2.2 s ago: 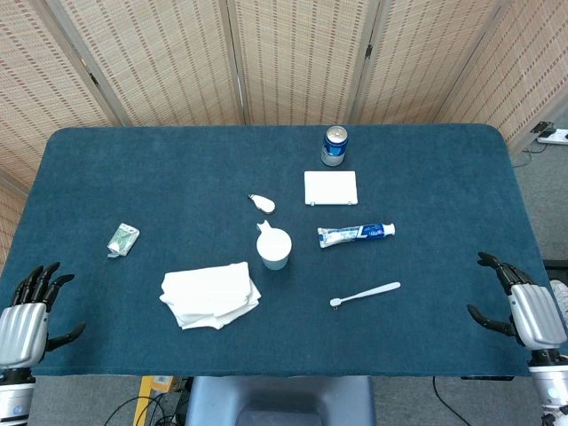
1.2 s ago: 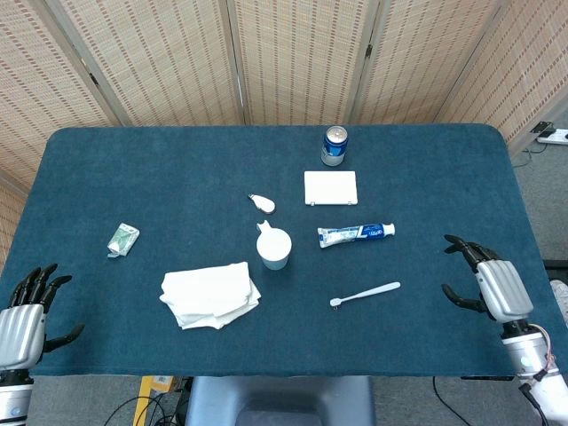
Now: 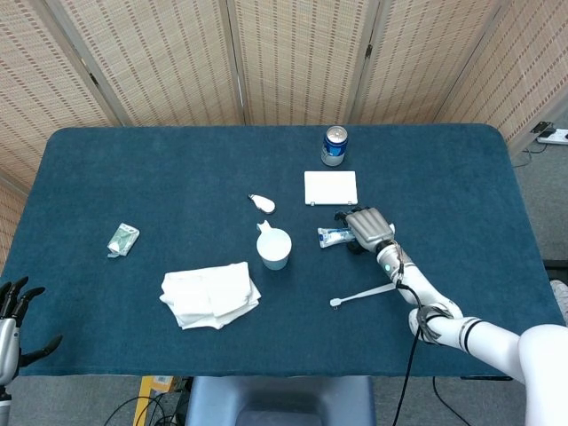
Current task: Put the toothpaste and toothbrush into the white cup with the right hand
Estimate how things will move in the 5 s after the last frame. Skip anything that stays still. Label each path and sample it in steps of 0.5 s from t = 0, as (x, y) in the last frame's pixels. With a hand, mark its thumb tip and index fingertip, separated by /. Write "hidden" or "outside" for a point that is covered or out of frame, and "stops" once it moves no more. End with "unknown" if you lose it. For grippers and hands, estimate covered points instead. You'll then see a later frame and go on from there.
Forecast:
blue and white toothpaste tube: (355, 234) (356, 236) (355, 238) (342, 232) (314, 220) (272, 215) (254, 216) (254, 223) (260, 231) (266, 236) (268, 236)
left robot hand: (62, 335)/(45, 288) (63, 335)/(46, 288) (62, 336)/(45, 290) (63, 336)/(46, 289) (64, 336)/(47, 288) (57, 341)/(39, 293) (51, 345)/(33, 298) (51, 347)/(32, 301) (51, 349)/(32, 303) (52, 349)/(34, 302) (55, 347)/(37, 300)
right robot hand: (348, 245)/(336, 218) (348, 245)/(339, 223) (346, 245)/(338, 225) (333, 236)/(328, 217) (307, 222)/(306, 202) (268, 215)/(270, 196) (250, 218)/(253, 199) (249, 225)/(251, 206) (254, 234)/(255, 214) (261, 240)/(260, 214) (271, 239)/(267, 203)

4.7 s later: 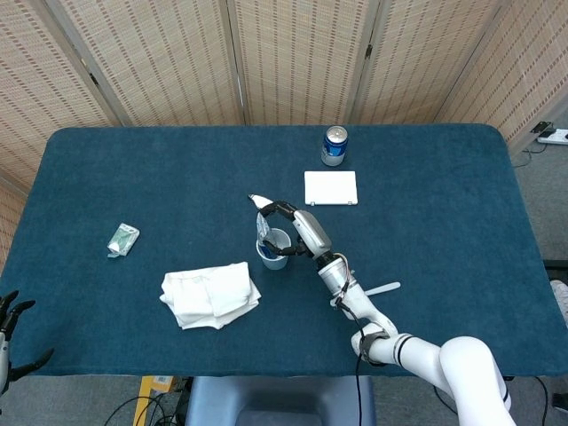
white toothbrush: (365, 294) (365, 294) (365, 294) (365, 294) (365, 294) (365, 294) (365, 293) (363, 291) (357, 278) (326, 255) (290, 246)
left robot hand: (53, 349)/(35, 302) (57, 346)/(39, 299) (61, 344)/(43, 296) (65, 341)/(49, 294) (62, 344)/(45, 296) (61, 345)/(44, 297) (60, 346)/(43, 299) (59, 347)/(41, 300) (59, 346)/(42, 299) (57, 347)/(40, 299) (54, 347)/(36, 300)
right robot hand: (264, 242)/(261, 212) (280, 236)/(275, 201) (316, 235)/(309, 209) (348, 262)/(339, 246) (358, 289)/(348, 275) (362, 297)/(355, 286) (362, 298)/(356, 288) (360, 297)/(355, 288) (352, 283)/(348, 274) (319, 260)/(317, 251) (284, 251)/(283, 241)

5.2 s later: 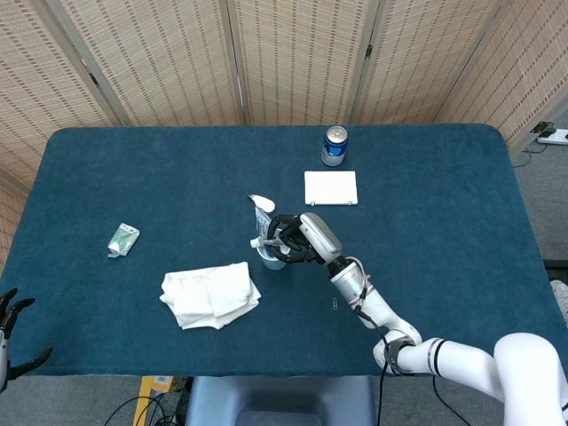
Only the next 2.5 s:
white toothbrush: (275, 244) (268, 250) (267, 255) stops
left robot hand: (52, 347)/(35, 300) (54, 346)/(37, 299) (56, 348)/(39, 301) (58, 346)/(42, 299) (58, 342)/(42, 295) (69, 336)/(54, 288)
right robot hand: (270, 248)/(269, 238) (263, 252)/(262, 242) (265, 256)/(263, 244) (277, 253)/(270, 237) (308, 252)/(298, 230) (389, 265)/(380, 243)

